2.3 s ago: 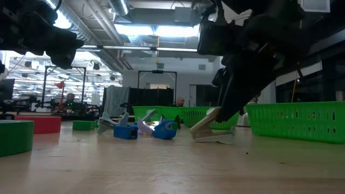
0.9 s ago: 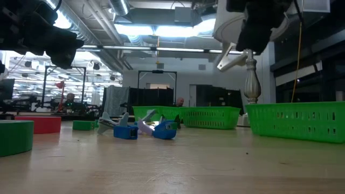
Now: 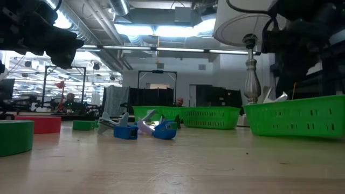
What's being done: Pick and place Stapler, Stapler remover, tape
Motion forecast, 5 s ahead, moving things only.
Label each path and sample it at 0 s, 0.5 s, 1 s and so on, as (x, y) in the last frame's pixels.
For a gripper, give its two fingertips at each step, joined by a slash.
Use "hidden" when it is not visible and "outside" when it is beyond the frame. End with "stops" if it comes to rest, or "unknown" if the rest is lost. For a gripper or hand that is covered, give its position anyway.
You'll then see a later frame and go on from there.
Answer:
robot's right gripper: (278, 94)/(278, 94) (281, 100)/(281, 100) (287, 98)/(283, 102) (256, 65)/(247, 71) (212, 64)/(205, 63) (179, 80)/(175, 80) (174, 100)/(170, 100) (162, 93)/(160, 92) (163, 94)/(160, 92) (179, 111)/(173, 109) (177, 123)/(172, 119)

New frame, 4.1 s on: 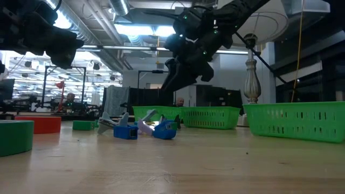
black stapler: (174, 122) (174, 122) (175, 122) (175, 120) (180, 107) (204, 77) (246, 69) (286, 88) (301, 103) (299, 104) (292, 102)
robot's right gripper: (164, 94)/(161, 93) (178, 113)/(172, 110) (178, 125)/(172, 121) (175, 124)/(174, 123) (175, 100)/(174, 100) (198, 63)/(197, 64) (247, 62)/(246, 64) (294, 82)/(292, 84) (309, 104)/(307, 105) (299, 100)/(297, 101) (288, 97)/(286, 98)

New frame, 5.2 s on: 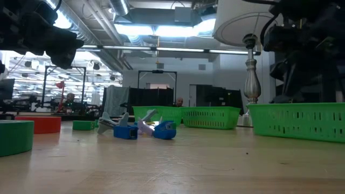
black stapler: (288, 102) (285, 102) (282, 102) (280, 102) hidden hidden hidden hidden hidden hidden hidden
light blue-grey stapler: (150, 119) (150, 119) (150, 119) (150, 119) (150, 119) (150, 119) (150, 119) (150, 119) (152, 119) (165, 120) (181, 121)
robot's right gripper: (288, 96)/(286, 98) (286, 95)/(283, 96) (278, 93)/(274, 94) (279, 92)/(273, 95) (271, 78)/(265, 82) (235, 50)/(229, 52) (169, 63)/(167, 64) (146, 95)/(143, 93) (149, 118)/(146, 115) (162, 124)/(158, 121) (169, 103)/(164, 101)

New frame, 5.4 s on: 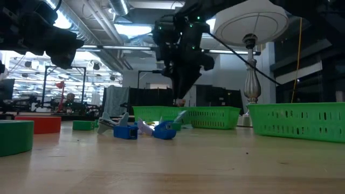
light blue-grey stapler: (181, 121) (181, 121) (184, 121) (191, 121) (198, 118) (194, 98) (202, 74) (244, 69) (284, 81) (310, 94) hidden
robot's right gripper: (181, 99)/(176, 99) (179, 109)/(174, 109) (178, 125)/(173, 123) (186, 124)/(181, 122) (193, 124)/(191, 123) (188, 108)/(187, 108) (189, 67)/(189, 68) (229, 65)/(228, 67) (292, 85)/(289, 87) (299, 95)/(295, 96) (293, 96)/(286, 99)

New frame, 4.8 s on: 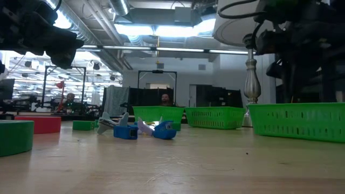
robot's right gripper: (294, 96)/(288, 99) (288, 95)/(282, 98) (261, 69)/(256, 73) (227, 52)/(224, 56) (194, 57)/(194, 61) (175, 56)/(177, 63) (152, 57)/(156, 64) (150, 56)/(153, 65) (157, 53)/(160, 63) (169, 79)/(174, 87) (165, 104)/(173, 111)

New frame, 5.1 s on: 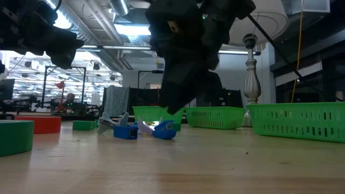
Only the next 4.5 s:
blue staple remover: (164, 130) (151, 129) (151, 128) (151, 128) (150, 113) (150, 99) (154, 85) (161, 85) (162, 85) hidden
robot's right gripper: (161, 107)/(169, 113) (160, 138)/(168, 140) (150, 126)/(157, 127) (147, 128)/(153, 127) (151, 128)/(154, 128) (144, 93)/(147, 95) (150, 86)/(152, 87) (159, 88)/(161, 88) stops

